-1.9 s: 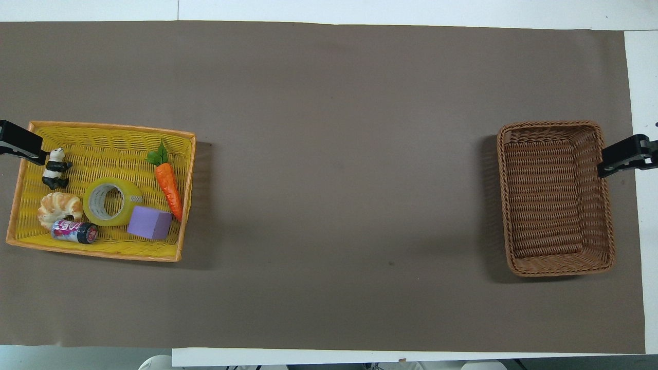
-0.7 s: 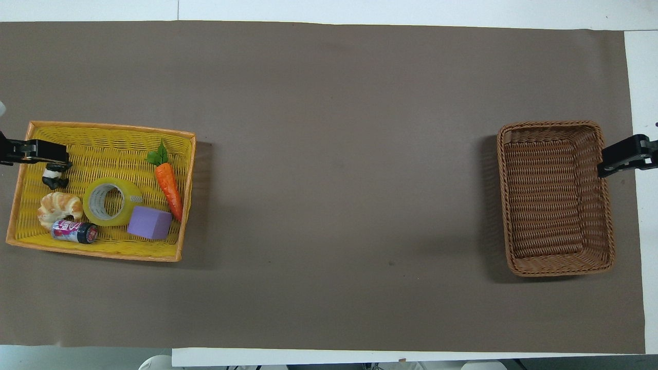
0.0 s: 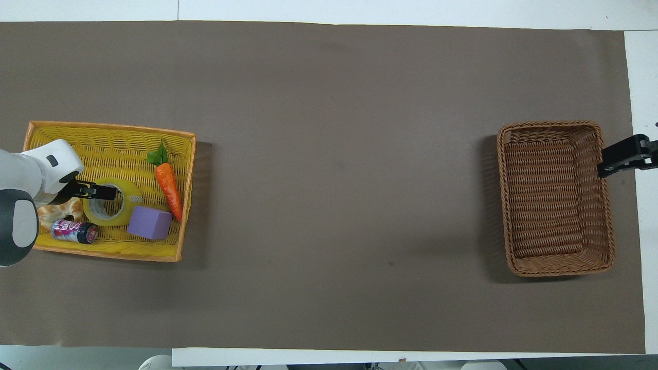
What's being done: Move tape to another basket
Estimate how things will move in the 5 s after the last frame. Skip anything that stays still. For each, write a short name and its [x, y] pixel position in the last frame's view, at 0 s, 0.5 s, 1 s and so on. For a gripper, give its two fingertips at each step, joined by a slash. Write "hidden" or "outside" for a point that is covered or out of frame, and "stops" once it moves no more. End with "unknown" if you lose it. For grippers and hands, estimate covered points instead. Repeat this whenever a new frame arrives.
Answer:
yellow tape roll: [112, 201] [112, 201] [112, 201] [112, 201] [108, 199] [137, 150] [242, 147] [301, 149] [298, 150] [291, 146] [284, 142]
robot's left gripper: [109, 192]/[70, 187] [100, 201]/[64, 192] [97, 199]/[81, 195] [102, 200]/[90, 197] [99, 197]/[91, 195] [107, 152]/[97, 151] [265, 147]/[255, 148] [285, 153]/[276, 154] [284, 156]/[275, 158] [280, 154]/[271, 156] [270, 147]/[260, 149]
robot's right gripper: outside/[603, 171] outside/[603, 171] outside/[603, 171] outside/[603, 171] outside/[603, 171] outside/[603, 171] outside/[603, 171] outside/[601, 170] [527, 152]/[499, 150] [410, 126]/[393, 116] [351, 136]/[332, 122]

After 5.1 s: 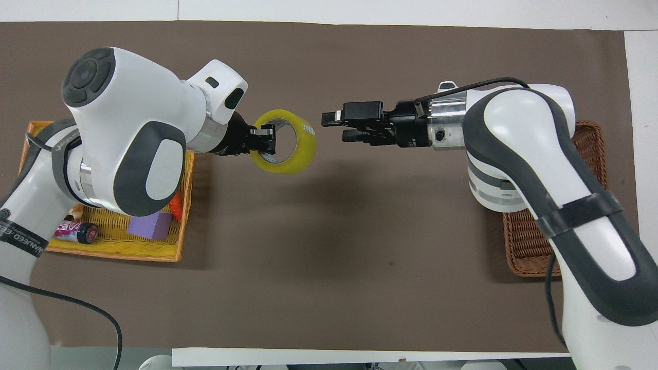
yellow tape roll: [283, 141] [284, 141] [284, 142] [284, 142] [285, 142] [290, 140] [294, 139] [365, 145] [486, 160] [530, 186] [547, 202]
robot's left gripper: [270, 147]/[260, 149] [270, 147]/[260, 149] [271, 148]/[261, 149] [271, 148]/[262, 149] [272, 148]/[263, 150] [271, 138]/[242, 143] [109, 118]/[60, 125] [18, 136]/outside [2, 149]/outside [2, 143]/outside [25, 149]/outside
robot's right gripper: [345, 135]/[326, 121] [323, 142]/[301, 129] [312, 145]/[291, 135] [309, 144]/[295, 138] [310, 144]/[297, 139] [315, 142]/[302, 136] [319, 140]/[307, 134] [374, 142]/[364, 138] [534, 162]/[530, 159] [573, 184]/[570, 183] [562, 200]/[559, 202]

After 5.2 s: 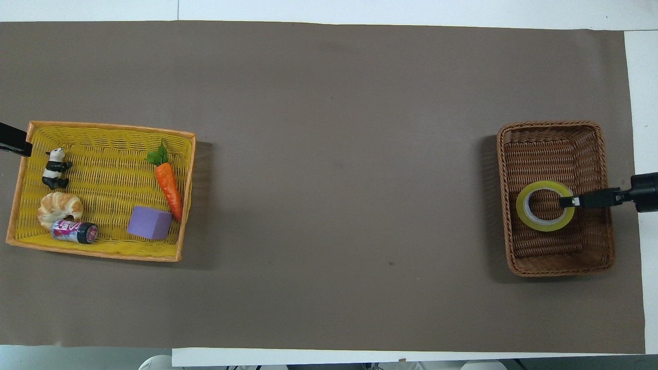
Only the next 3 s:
robot's right gripper: [563, 200]/[558, 202] [576, 199]/[566, 204] [625, 169]/[601, 182] [654, 167]/[608, 172] outside/[634, 167] outside/[639, 171] outside/[636, 175]

